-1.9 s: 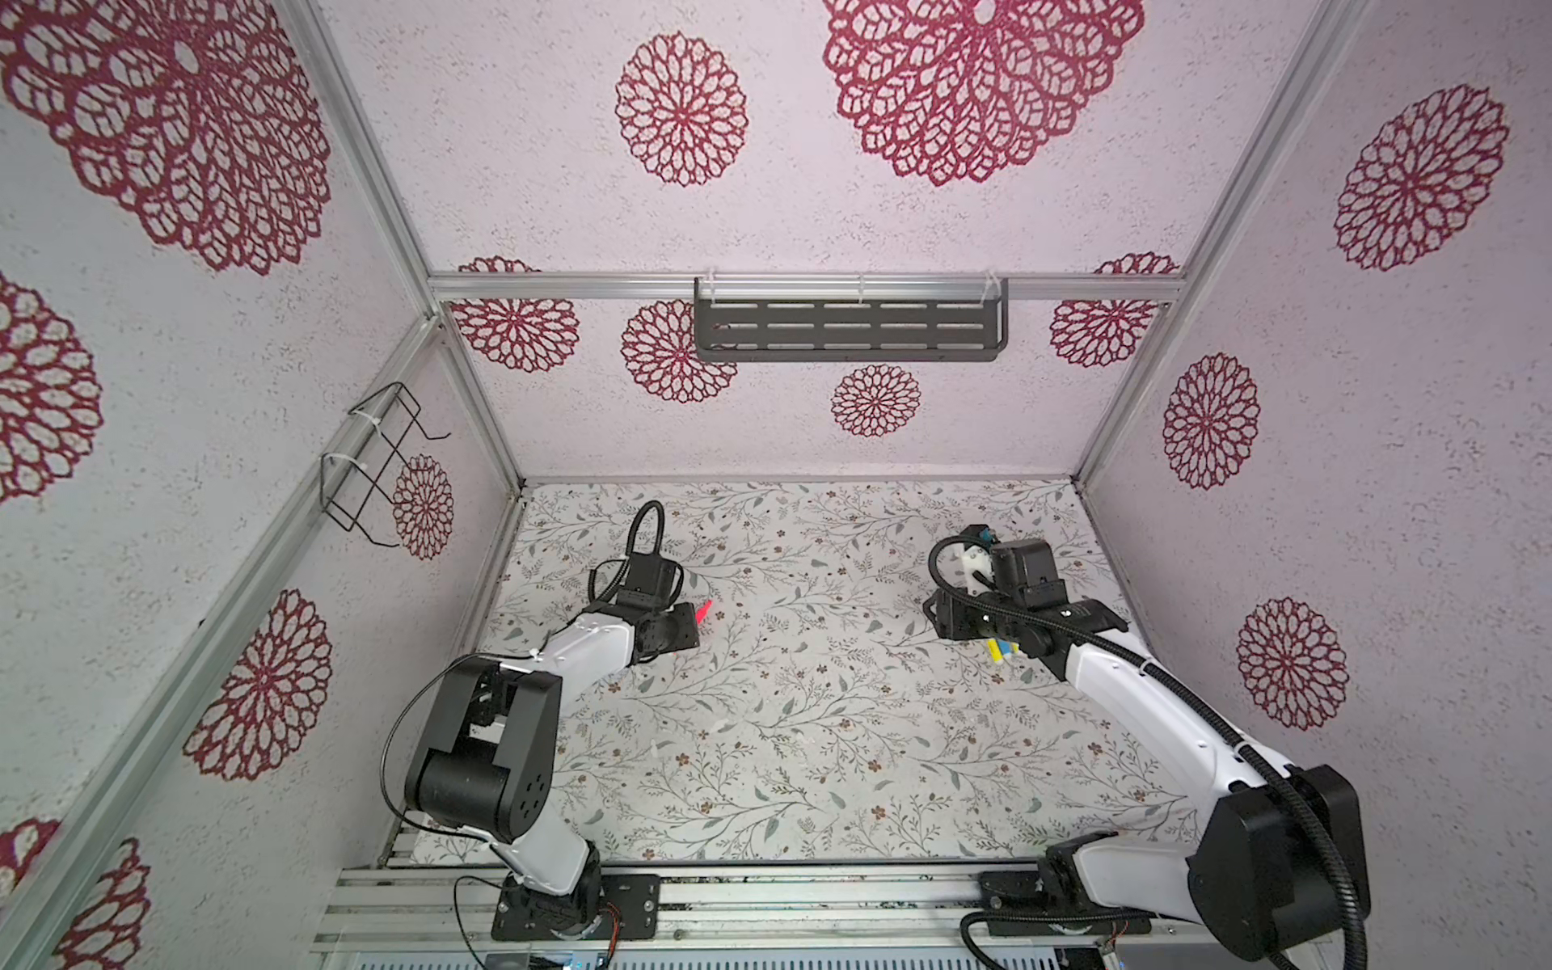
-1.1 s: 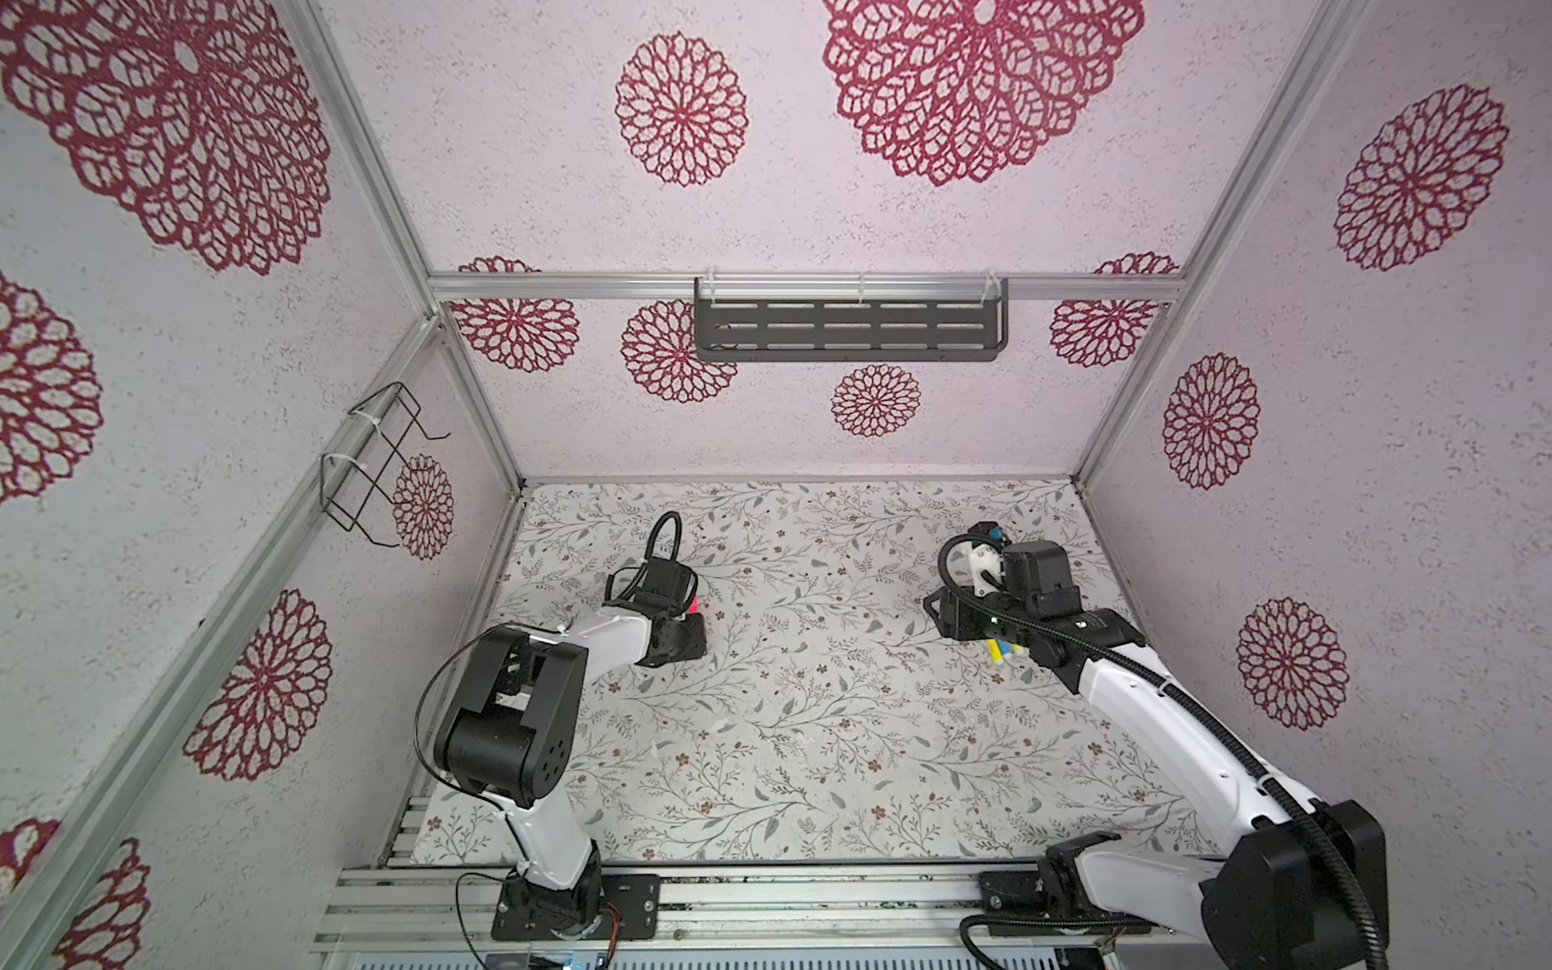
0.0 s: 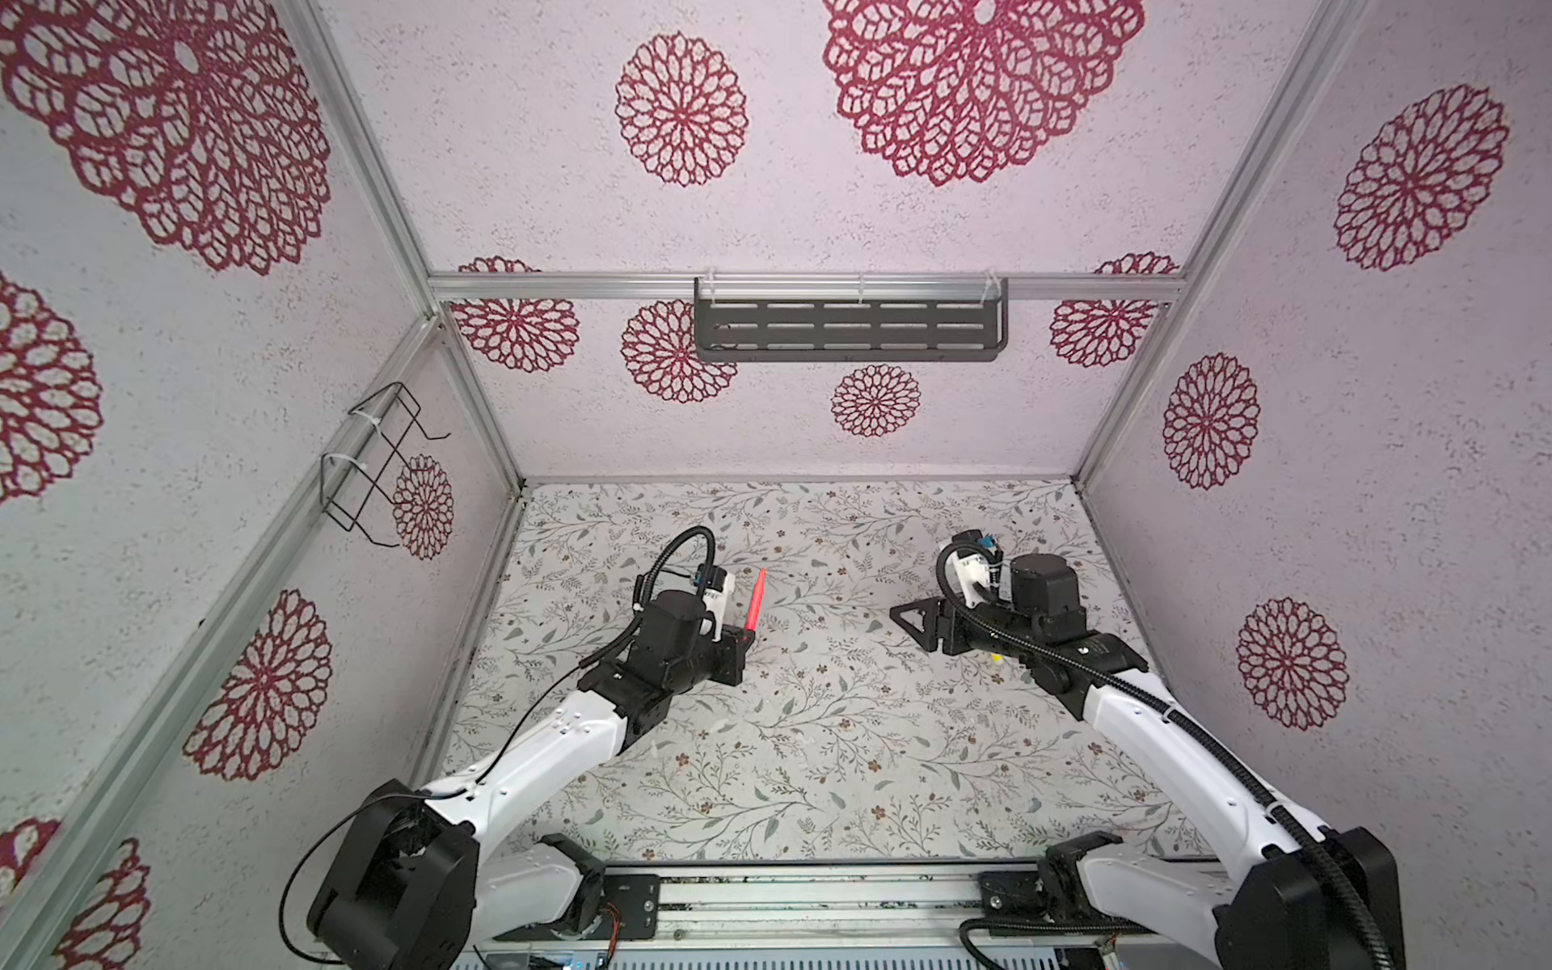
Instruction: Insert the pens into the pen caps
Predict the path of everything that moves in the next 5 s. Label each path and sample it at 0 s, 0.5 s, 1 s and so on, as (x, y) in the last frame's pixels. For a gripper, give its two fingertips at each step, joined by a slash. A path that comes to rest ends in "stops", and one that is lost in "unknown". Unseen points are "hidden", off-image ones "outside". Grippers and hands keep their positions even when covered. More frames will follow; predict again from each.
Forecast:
pink pen: (754, 609) (783, 601) (800, 601) (809, 601) (812, 601) (812, 601) (812, 604) (812, 616) (809, 616) (793, 616) (777, 616)
robot's left gripper: (746, 635)/(753, 637) (773, 629)/(781, 632) (790, 633)/(797, 637) (799, 634)/(806, 638) (801, 635)/(808, 639) (801, 634)/(808, 637) (796, 631)/(820, 644) (809, 643)/(829, 656) (814, 647)/(822, 652) (808, 645)/(816, 649) (779, 645)/(787, 647)
robot's right gripper: (893, 612)/(919, 607) (837, 619)/(857, 608) (815, 608)/(831, 596) (804, 603)/(815, 596) (802, 604)/(807, 600) (800, 605)/(803, 603) (799, 611)/(803, 610) (801, 619)/(805, 617) (802, 618)/(805, 615) (798, 618)/(811, 610) (817, 614)/(838, 605)

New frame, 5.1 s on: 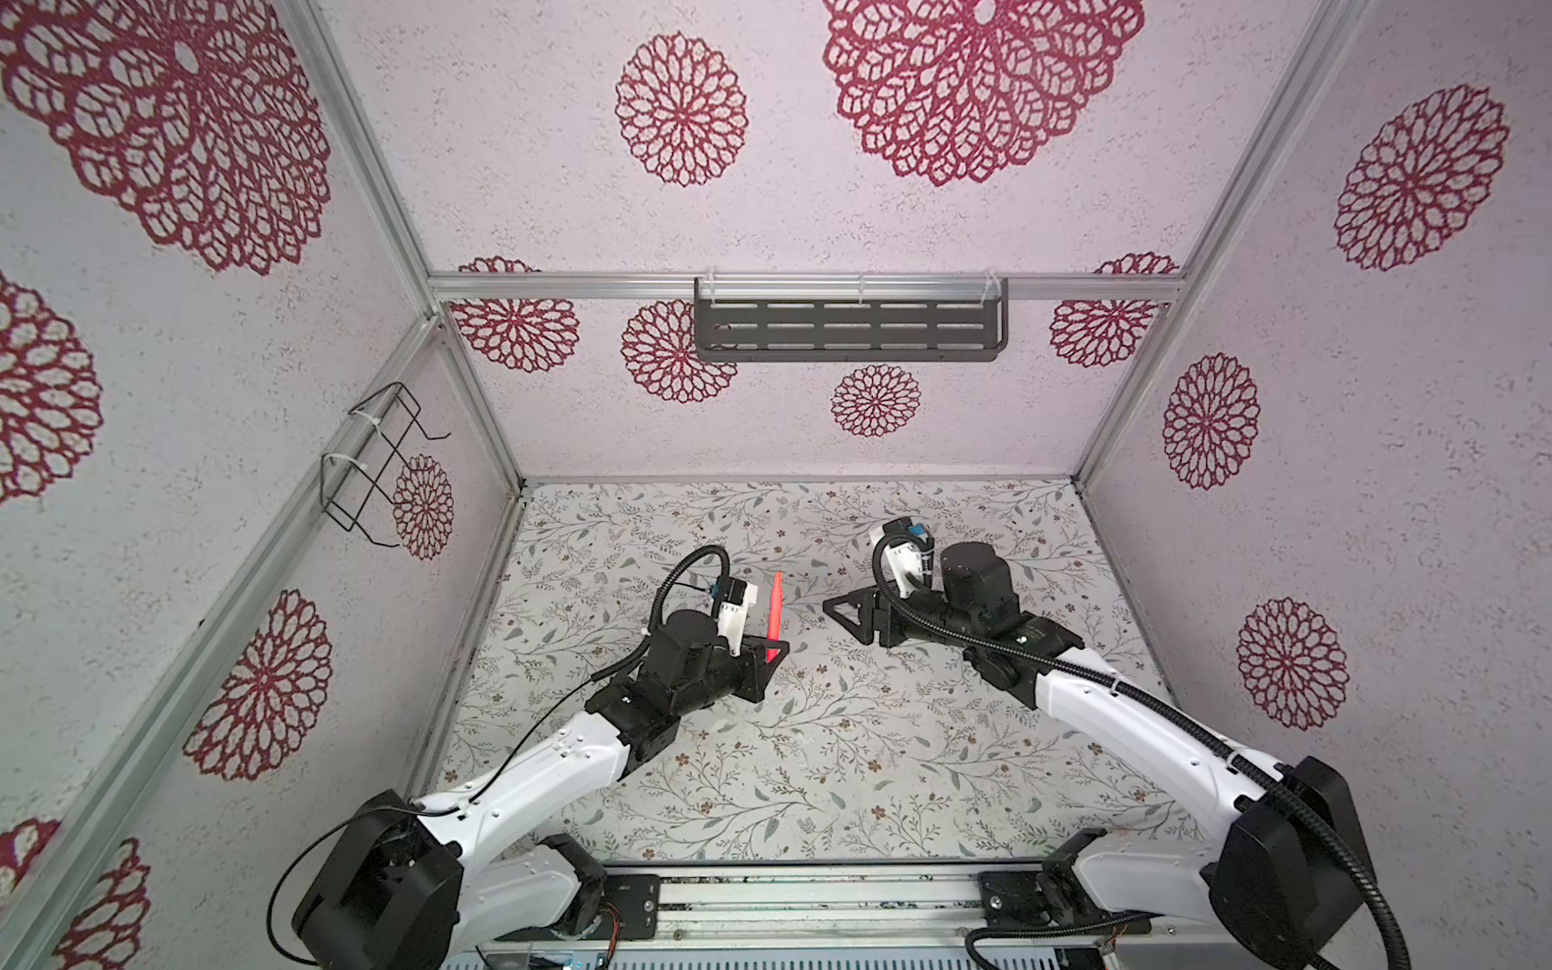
robot's right gripper: (826, 605)/(849, 597) (895, 580)/(925, 586) (920, 601)/(949, 611) (916, 602)/(943, 611) (908, 612)/(934, 621) (882, 602)/(907, 607) (901, 576)/(928, 581) (909, 595)/(936, 601) (908, 612)/(934, 619) (905, 614)/(931, 620) (918, 588)/(941, 591)

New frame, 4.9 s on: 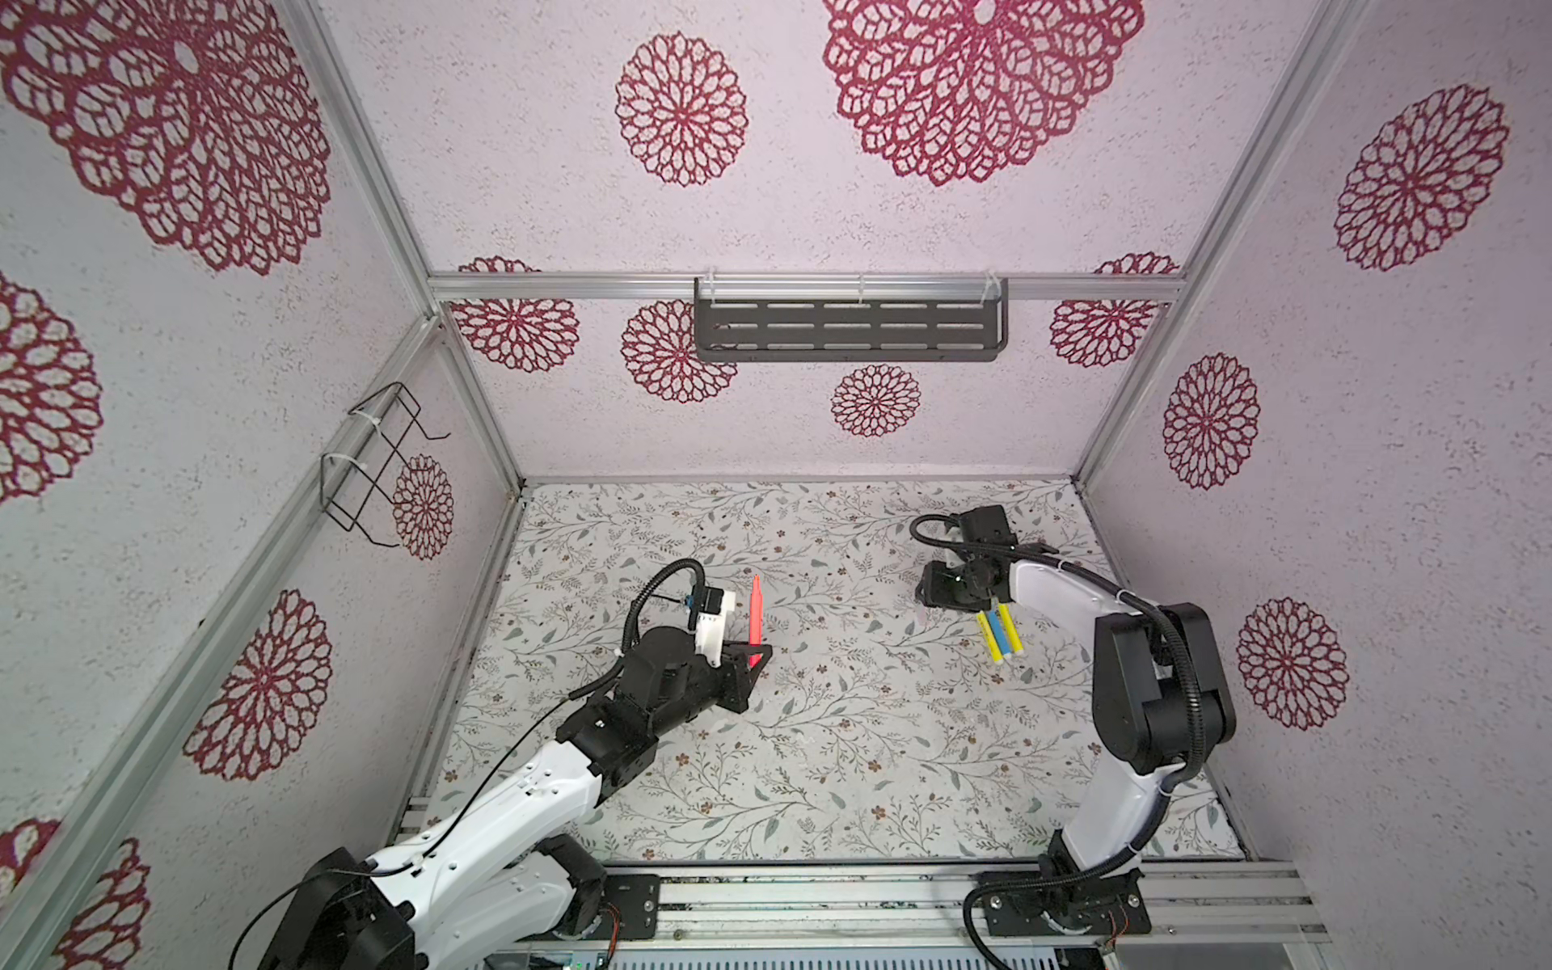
pink pen: (757, 621) (757, 621) (749, 621) (747, 622) (745, 623) (749, 624) (768, 624) (829, 611) (844, 611) stops
clear pen cap: (919, 609) hidden hidden hidden hidden hidden (906, 538) (911, 517) (890, 521) (870, 536) (854, 547)
robot's left gripper: (760, 648)/(769, 651) (760, 649)/(769, 651) (755, 649)/(764, 652) (753, 650)/(762, 652) (750, 651)/(759, 653) (750, 649)/(759, 652) (776, 654)/(784, 658) (836, 642)/(843, 647) (852, 642)/(859, 648) stops
robot's right gripper: (917, 593)/(941, 597) (912, 602)/(932, 603) (912, 607)/(931, 607) (913, 612)/(928, 611) (915, 614)/(923, 613) (896, 580)/(903, 579) (909, 536)/(916, 536) (917, 508)/(924, 507) (886, 518)/(891, 516) (861, 528)/(865, 525) (855, 543)/(859, 540)

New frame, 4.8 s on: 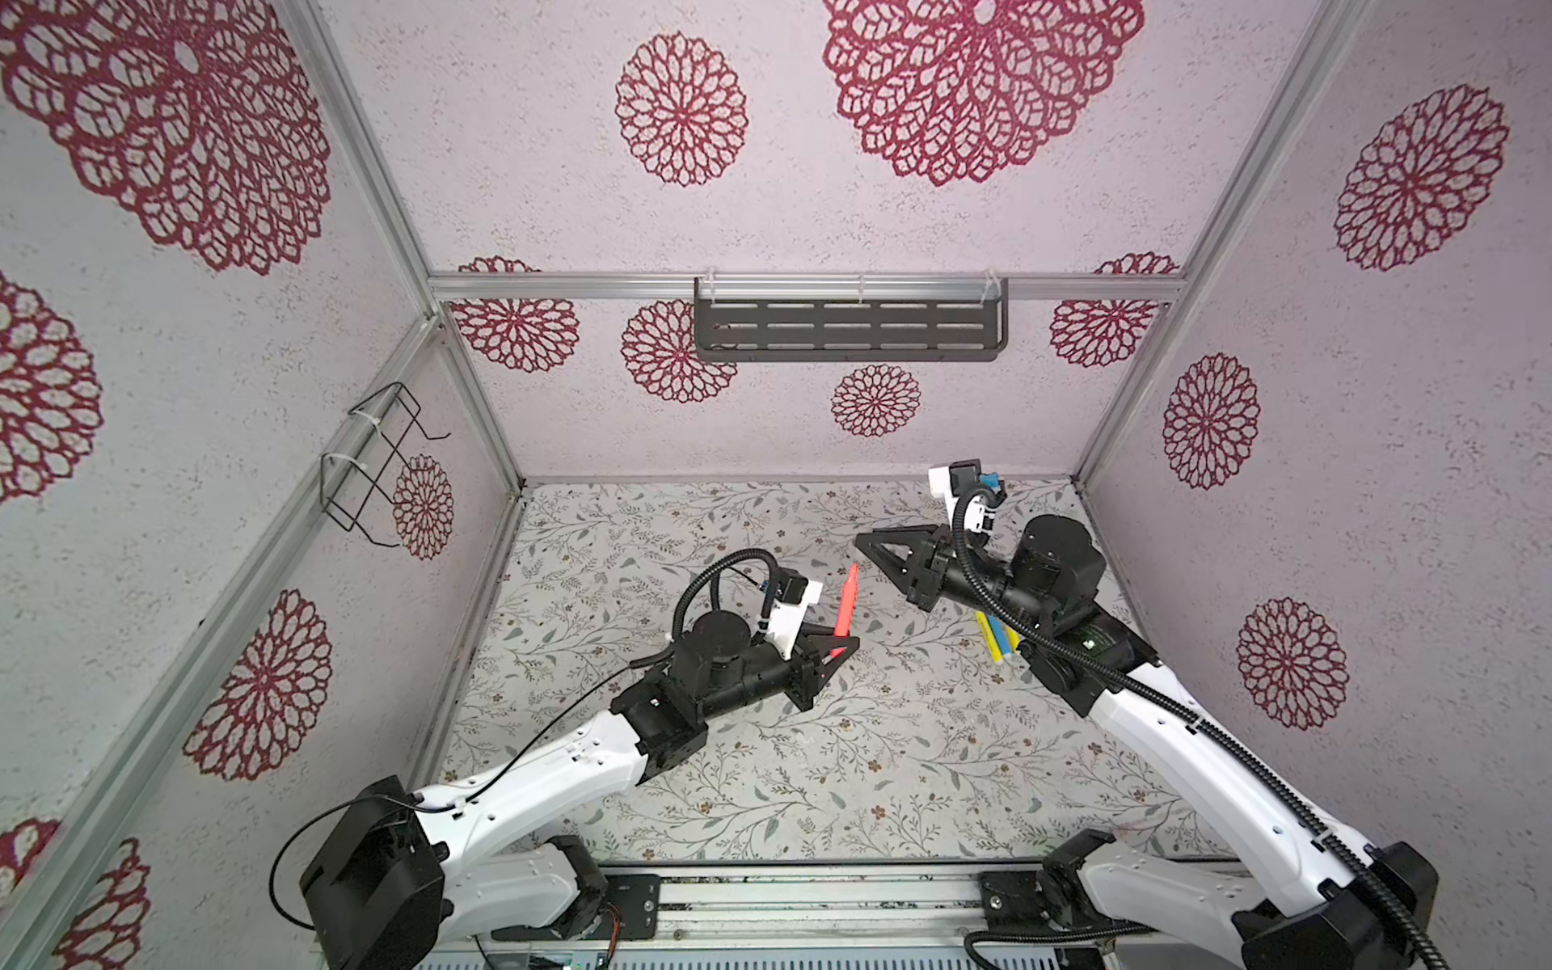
clear pen cap: (856, 546) (850, 549) (843, 558) (839, 571) (838, 572) (837, 567) (832, 561) (834, 566) (834, 569) (834, 570) hidden
robot's right gripper: (858, 539)/(862, 536) (851, 544)/(856, 541) (844, 549)/(847, 545) (837, 566)/(840, 561) (836, 572)/(838, 566) (835, 604)/(837, 573) (858, 579)/(870, 542) (824, 543)/(844, 516) (809, 558)/(824, 538) (809, 557)/(814, 550) (808, 573)/(814, 566)

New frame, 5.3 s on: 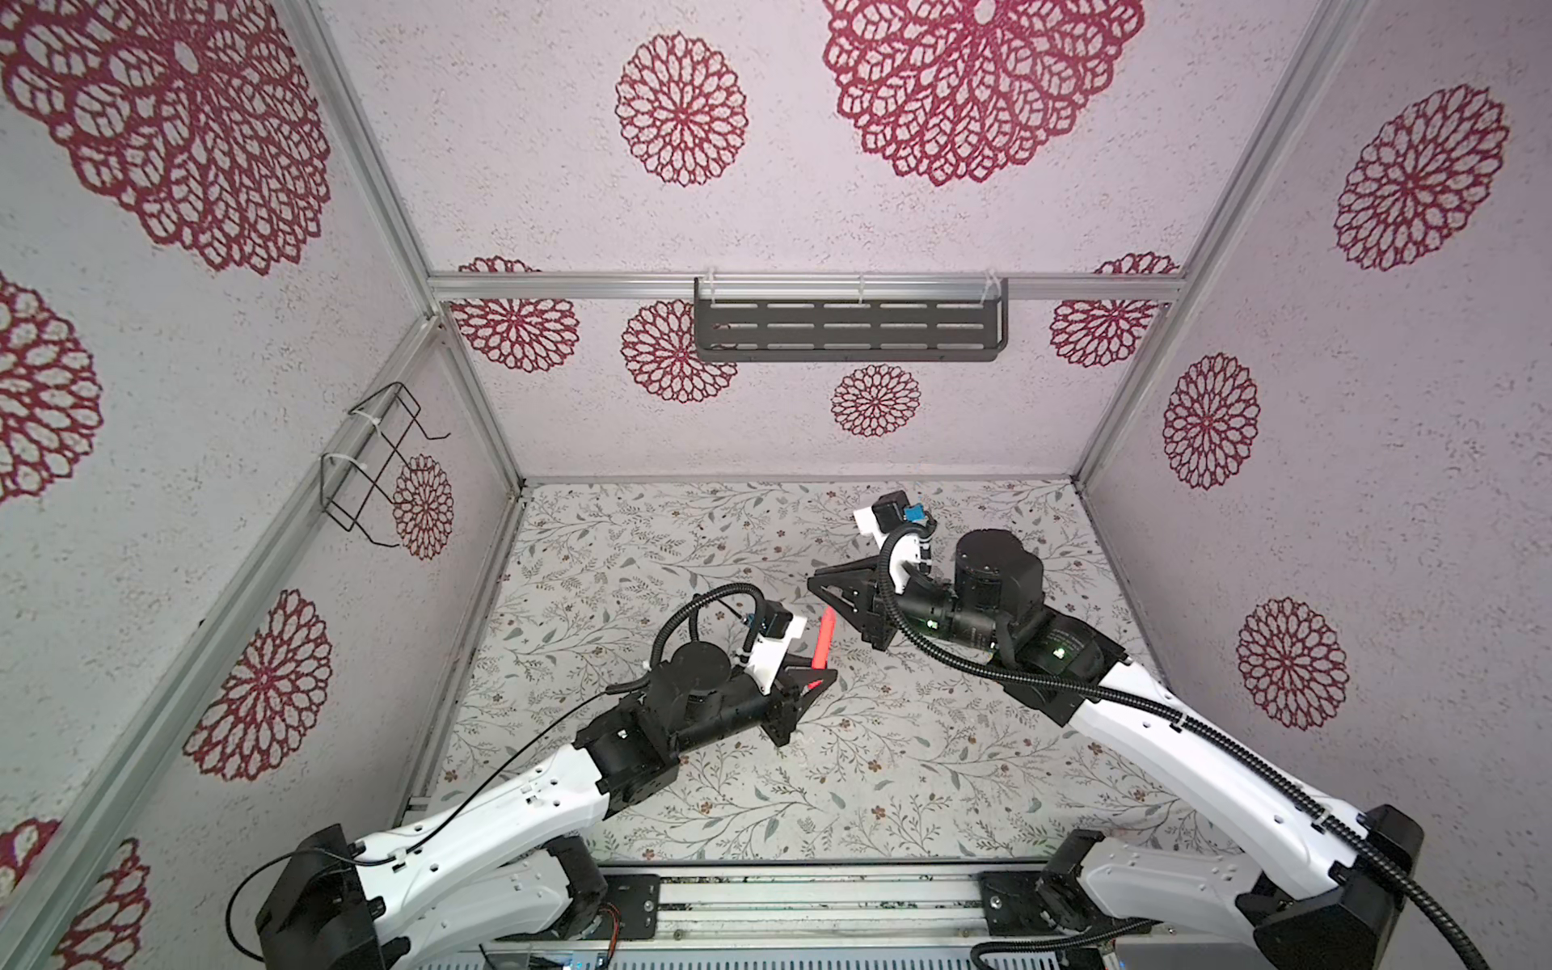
pink pen: (822, 638) (817, 650) (812, 655) (810, 655) (805, 655) (805, 657) (805, 662) (803, 662) (754, 592) (766, 604) (778, 610)
clear pen cap: hidden hidden hidden hidden hidden hidden hidden hidden (749, 546) (764, 558) (776, 566)
robot's left gripper: (826, 665)/(834, 672) (821, 675)/(828, 683) (816, 679)/(822, 687) (813, 679)/(820, 686) (810, 678)/(816, 686) (808, 682)/(814, 689) (806, 686)/(811, 693) (805, 685)/(811, 692) (772, 614)/(779, 621) (780, 624)/(788, 630) (790, 633)/(798, 639)
robot's right gripper: (808, 586)/(814, 579) (805, 599)/(810, 593) (801, 604)/(806, 598) (797, 604)/(802, 598) (793, 605)/(799, 598) (792, 608)/(798, 602) (793, 616)/(799, 611) (793, 610)/(802, 604) (797, 660)/(823, 624) (798, 649)/(820, 615) (781, 632)/(801, 605)

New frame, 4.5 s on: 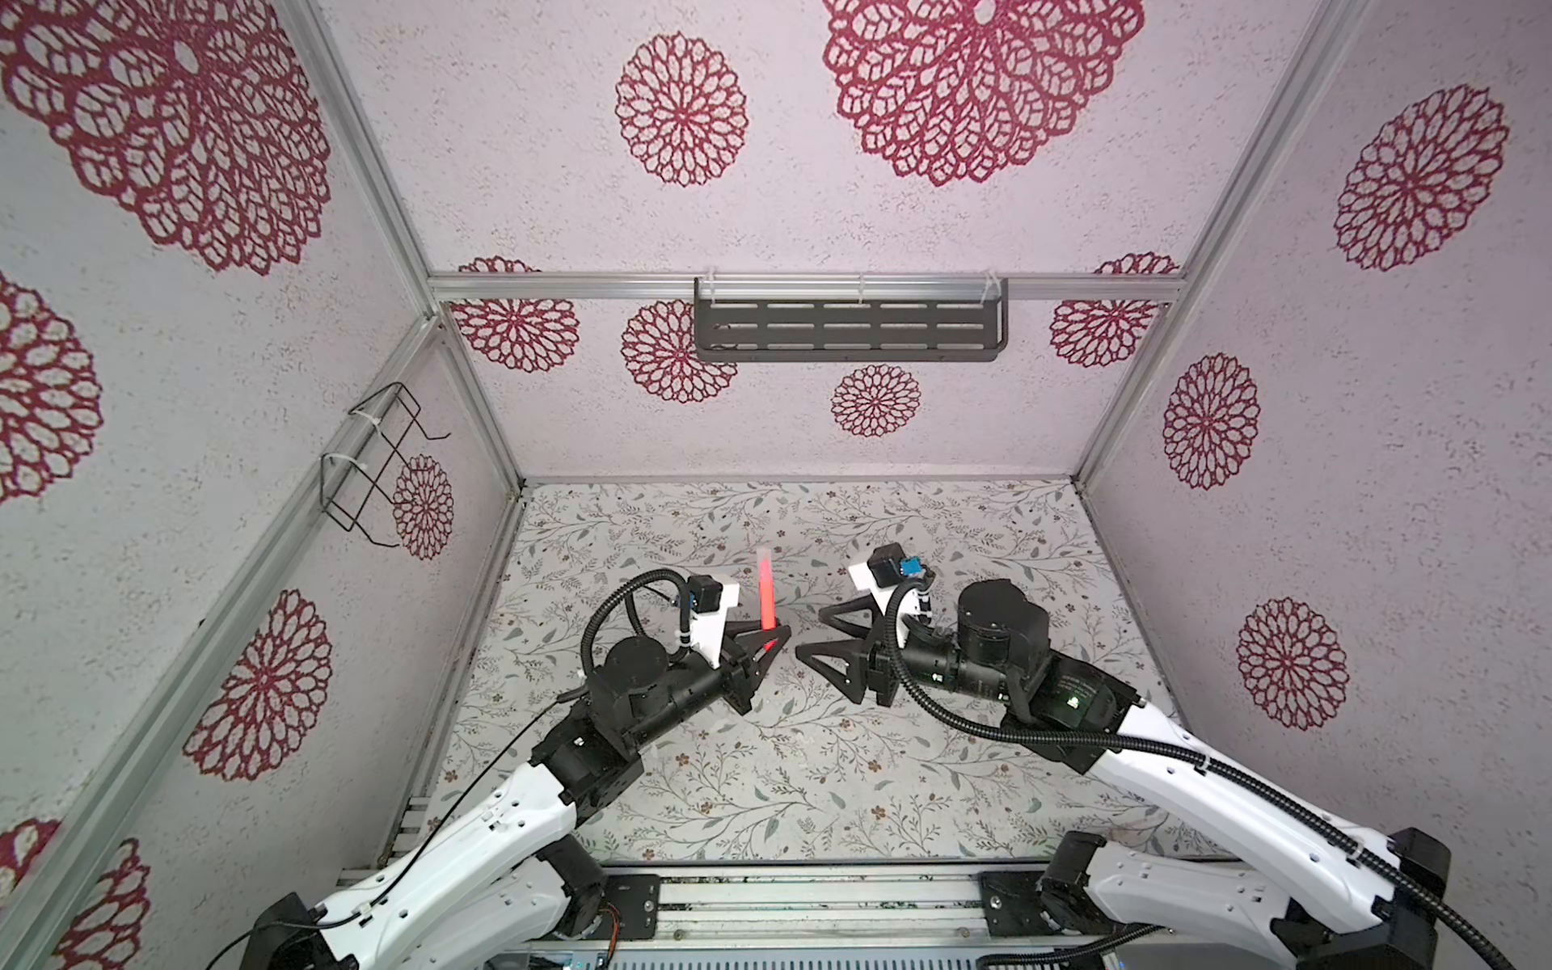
pink pen: (766, 604) (778, 610) (789, 615) (792, 612) (816, 599) (851, 586) (907, 584) (938, 597) (951, 614) (963, 638) (970, 645)
clear pen cap: (764, 558) (776, 566) (787, 572) (792, 568) (817, 558) (853, 549) (900, 550) hidden hidden hidden hidden
robot's left gripper: (780, 624)/(788, 630) (790, 633)/(798, 639) (801, 636)/(810, 643) (805, 636)/(814, 642) (799, 633)/(823, 651) (783, 631)/(813, 650) stops
robot's right gripper: (798, 649)/(820, 615) (781, 632)/(801, 605) (780, 623)/(797, 601) (786, 611)/(791, 605) (795, 601)/(800, 595) (850, 567)/(858, 564) (907, 571)/(916, 571) (936, 583)/(945, 583) (946, 596)/(955, 595) (959, 620)/(968, 619) (968, 632)/(976, 631)

